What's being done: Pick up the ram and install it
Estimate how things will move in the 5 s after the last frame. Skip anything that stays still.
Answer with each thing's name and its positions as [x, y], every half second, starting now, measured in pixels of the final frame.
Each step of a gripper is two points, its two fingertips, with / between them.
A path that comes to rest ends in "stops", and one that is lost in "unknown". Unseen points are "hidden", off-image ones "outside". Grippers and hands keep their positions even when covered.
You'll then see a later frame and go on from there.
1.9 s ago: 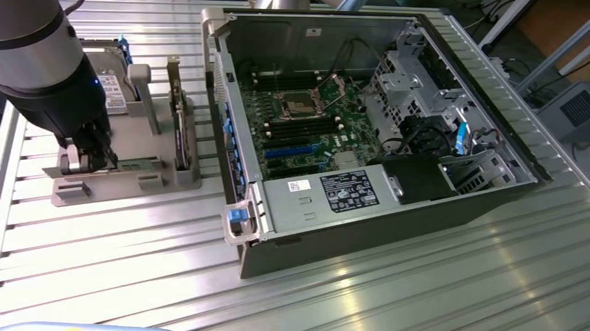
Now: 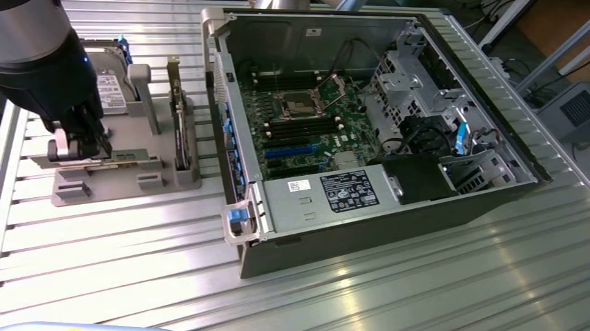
green RAM stick: [90, 159] [88, 156] [87, 153] [84, 150] [82, 148] [79, 144] [77, 140] [74, 136] [71, 131] [68, 127] [65, 123]
gripper: [96, 183]/[95, 184] [94, 180]/[94, 182] [92, 177]/[92, 178] [90, 174]/[89, 175] [88, 171]/[87, 172] [85, 166]/[84, 168] [83, 162]/[82, 163] [81, 159]/[80, 160] [78, 155]/[77, 156] [75, 151]/[74, 152] [73, 147]/[72, 148]

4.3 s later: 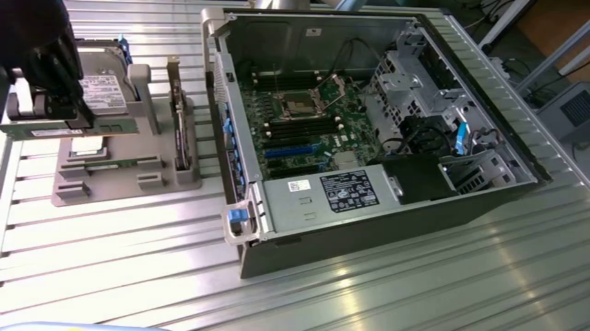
green RAM stick: [69, 129] [66, 125] [63, 121] [60, 117] [56, 113] [53, 110] [51, 106] [48, 101] [45, 96] [47, 94] [51, 92]
gripper: [76, 152]/[75, 153] [74, 149]/[73, 150] [71, 145]/[70, 146] [69, 141]/[68, 142] [66, 136]/[65, 138] [64, 133]/[63, 134] [61, 129]/[60, 130] [58, 125]/[57, 126] [55, 119]/[54, 121] stops

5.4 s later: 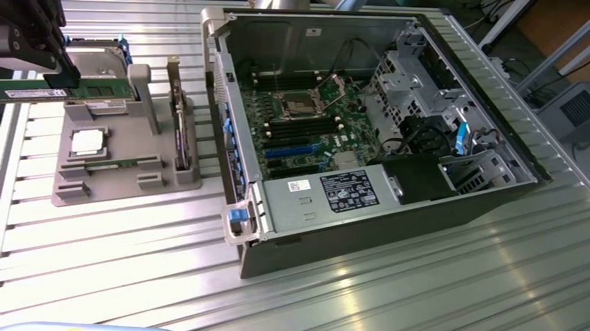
green RAM stick: [53, 91] [61, 91] [69, 90] [76, 90] [84, 89] [91, 89] [97, 89] [104, 89] [109, 89] [114, 89] [118, 89]
gripper: [60, 116]/[59, 117] [66, 116]/[65, 117] [73, 116]/[72, 117] [78, 116]/[77, 118] [83, 117]/[82, 118] [88, 117]/[87, 118] [94, 118]/[93, 119] [99, 118]/[98, 119] [103, 119]/[102, 120] [105, 119]/[104, 120] [108, 119]/[107, 120]

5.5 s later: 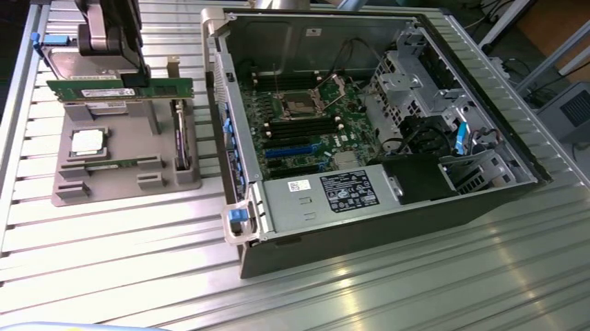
green RAM stick: [122, 89] [126, 89] [131, 90] [135, 90] [140, 90] [145, 90] [150, 90] [156, 90] [165, 90] [173, 90] [180, 90]
gripper: [111, 120]/[110, 121] [116, 120]/[115, 121] [118, 120]/[117, 122] [120, 121]/[120, 122] [125, 121]/[124, 122] [128, 122]/[128, 123] [132, 122]/[131, 123] [137, 122]/[136, 124] [145, 123]/[144, 124] [149, 123]/[149, 125] [156, 124]/[155, 125]

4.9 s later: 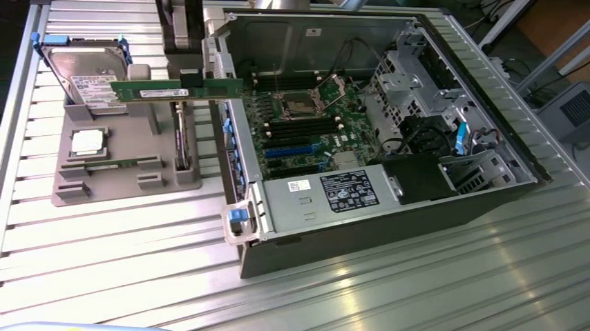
green RAM stick: [178, 90] [186, 90] [194, 90] [200, 90] [207, 90] [213, 89] [218, 89] [224, 89] [229, 89] [235, 89] [241, 89]
gripper: [155, 124]/[154, 125] [162, 124]/[162, 126] [167, 125]/[167, 126] [174, 125]/[173, 126] [178, 126]/[178, 127] [185, 126]/[185, 127] [191, 126]/[191, 128] [195, 127]/[195, 128] [201, 127]/[201, 128] [205, 127]/[205, 129] [211, 128]/[211, 129]

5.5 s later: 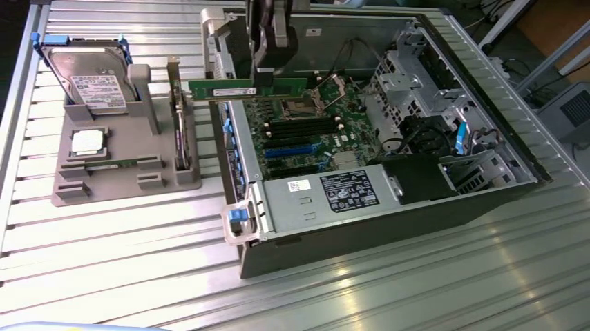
green RAM stick: [248, 88] [253, 88] [258, 88] [263, 88] [268, 88] [275, 88] [282, 88] [289, 87] [298, 87] [304, 87] [310, 86]
gripper: [217, 128]/[217, 129] [221, 128]/[220, 130] [225, 129]/[224, 130] [230, 129]/[230, 130] [236, 129]/[236, 131] [243, 130]/[243, 131] [251, 130]/[251, 131] [258, 131]/[258, 132] [267, 131]/[267, 132] [274, 131]/[273, 132] [279, 132]/[279, 133]

